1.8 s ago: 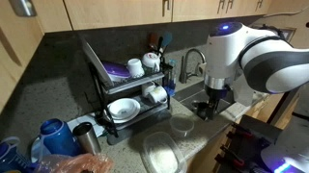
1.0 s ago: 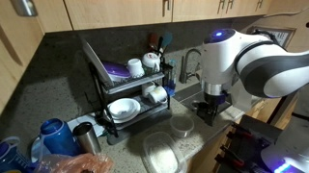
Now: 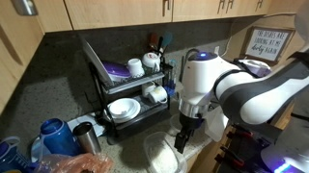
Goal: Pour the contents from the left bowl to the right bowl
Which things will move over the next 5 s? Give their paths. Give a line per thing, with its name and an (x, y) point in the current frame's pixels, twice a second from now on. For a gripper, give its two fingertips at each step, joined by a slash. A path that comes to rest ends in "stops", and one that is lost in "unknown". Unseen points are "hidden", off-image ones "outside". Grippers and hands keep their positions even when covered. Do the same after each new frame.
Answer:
clear rectangular container of rice: (164, 156) (164, 156) (164, 156) (164, 156) (164, 156) (164, 156) (164, 156) (164, 156) (163, 156) (164, 154) (165, 148)
gripper: (189, 135)/(180, 150) (187, 138)/(178, 153) (184, 144)/(173, 159) (176, 146)/(162, 158) (163, 141)/(147, 149) (156, 141)/(140, 148) (153, 142)/(139, 148) (149, 147)/(144, 149) (147, 151)/(146, 151) (146, 150)/(145, 150) (146, 144)/(145, 144)

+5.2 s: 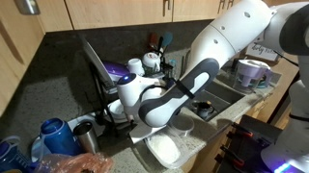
clear rectangular container of rice: (166, 145) (165, 133) (169, 122) (172, 116) (173, 113) (172, 109) (169, 108) (170, 107) (173, 105) (176, 104) (175, 106)
gripper: (145, 140)/(144, 141) (143, 128)/(142, 128) (148, 115)/(147, 116) (154, 107)/(153, 107) (156, 102)/(155, 102) (156, 99)/(155, 99) (154, 96)/(153, 96) (156, 95)/(155, 95) (159, 93)/(159, 93) (162, 89)/(162, 89) (161, 91)/(161, 91)

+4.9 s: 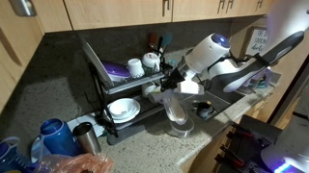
clear rectangular container of rice: (175, 106) (175, 108) (178, 111) (178, 111) (177, 110) (174, 105) (171, 102) (172, 103) (170, 101) (168, 99) (168, 98)
gripper: (162, 90)/(161, 90) (162, 92)/(161, 92) (165, 95)/(164, 95) (165, 95)/(164, 95) (164, 94)/(163, 94) (162, 90)/(161, 90) (160, 87)/(159, 86) (162, 88)/(161, 88) (159, 85)/(158, 85) (159, 83)/(158, 83) (159, 82)/(158, 82)

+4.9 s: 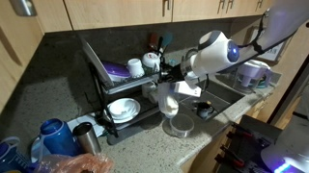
clear rectangular container of rice: (168, 98) (169, 97) (170, 96) (172, 95) (174, 95) (176, 96) (177, 96) (177, 96) stops
gripper: (159, 82)/(158, 82) (159, 80)/(159, 80) (162, 80)/(161, 80) (163, 79)/(162, 79) (165, 79)/(165, 79) (168, 80)/(167, 79) (169, 80)/(168, 80) (169, 81)/(168, 80) (169, 81)/(169, 81) (169, 83)/(169, 83) (168, 84)/(167, 84)

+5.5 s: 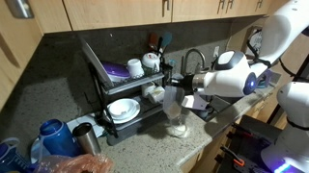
clear rectangular container of rice: (174, 97) (174, 98) (175, 97) (175, 96) (175, 96) (174, 95) (174, 95) (174, 93) stops
gripper: (167, 84)/(167, 84) (168, 85)/(168, 85) (170, 84)/(169, 84) (170, 84)/(169, 83) (169, 82)/(169, 82) (169, 82)/(169, 82) (169, 82)/(169, 82) (170, 79)/(169, 79) stops

